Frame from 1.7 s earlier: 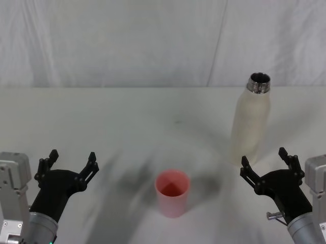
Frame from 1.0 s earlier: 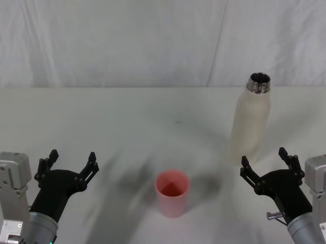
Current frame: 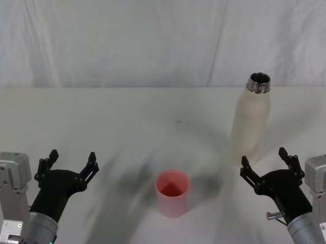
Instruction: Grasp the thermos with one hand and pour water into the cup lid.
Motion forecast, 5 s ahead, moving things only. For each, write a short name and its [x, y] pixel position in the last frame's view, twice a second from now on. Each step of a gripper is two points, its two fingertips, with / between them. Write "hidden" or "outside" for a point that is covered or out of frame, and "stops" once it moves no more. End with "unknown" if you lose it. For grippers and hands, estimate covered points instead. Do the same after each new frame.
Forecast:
robot's right gripper: [244, 155]/[279, 148] [244, 155]/[279, 148] [244, 155]/[279, 148] [244, 155]/[279, 148] [246, 153]/[282, 147] [249, 144]/[283, 139] [244, 141]/[277, 135] [242, 147]/[274, 140] [238, 146]/[269, 140] [235, 140]/[266, 134] [233, 133]/[263, 128]

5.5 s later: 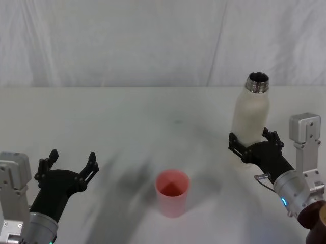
cream thermos bottle: [250, 121] [250, 121] [250, 121] [250, 121] [250, 120] [252, 116] [257, 111] [261, 112] [259, 115] [253, 122] [246, 131]
robot's right gripper: [230, 132]/[260, 126] [229, 131]/[259, 126] [230, 131]/[258, 126] [230, 131]/[258, 126] [231, 131]/[258, 126] [232, 125]/[261, 119] [238, 124]/[268, 115] [245, 127]/[276, 114] [250, 133]/[281, 114] [246, 137]/[275, 116] [241, 144]/[268, 122]

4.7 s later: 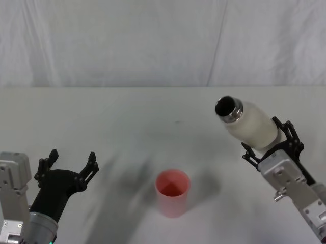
cream thermos bottle: [251, 125] [243, 136] [238, 144] [240, 146] [240, 146] [240, 148] [239, 145] [237, 143] [235, 143] [232, 145] [231, 146]
robot's right gripper: [244, 140]/[273, 118] [239, 148]/[265, 124] [239, 153]/[261, 129] [239, 154]/[259, 129] [240, 154]/[257, 128] [240, 157]/[254, 129] [241, 154]/[254, 126] [240, 151]/[252, 123] [239, 151]/[249, 124] [235, 152]/[245, 125] [233, 153]/[242, 126]

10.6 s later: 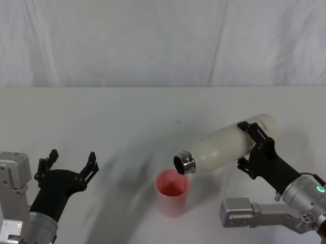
cream thermos bottle: [228, 143] [228, 144] [228, 145] [228, 145] [228, 145] [228, 143] [228, 138] [231, 128] [239, 117] [253, 106] [260, 104]
robot's right gripper: [232, 150]/[239, 123] [232, 151]/[239, 124] [232, 151]/[239, 124] [232, 152]/[239, 125] [231, 151]/[239, 124] [231, 150]/[239, 123] [229, 145]/[241, 117] [229, 139]/[248, 111] [232, 131]/[259, 105] [238, 122]/[268, 101] [240, 121]/[269, 106]

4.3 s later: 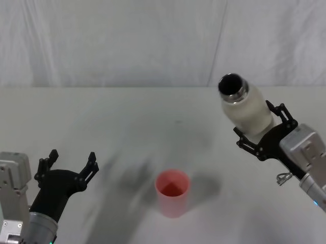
cream thermos bottle: [249, 109] [260, 102] [261, 107] [262, 113] [260, 114] [256, 114] [253, 116] [252, 119] [252, 120] stops
robot's right gripper: [236, 125]/[265, 102] [240, 121]/[270, 103] [239, 126]/[267, 112] [243, 130]/[271, 119] [242, 125]/[270, 116] [237, 125]/[265, 117] [234, 128]/[262, 120] [233, 129]/[261, 122] [233, 131]/[260, 124] stops

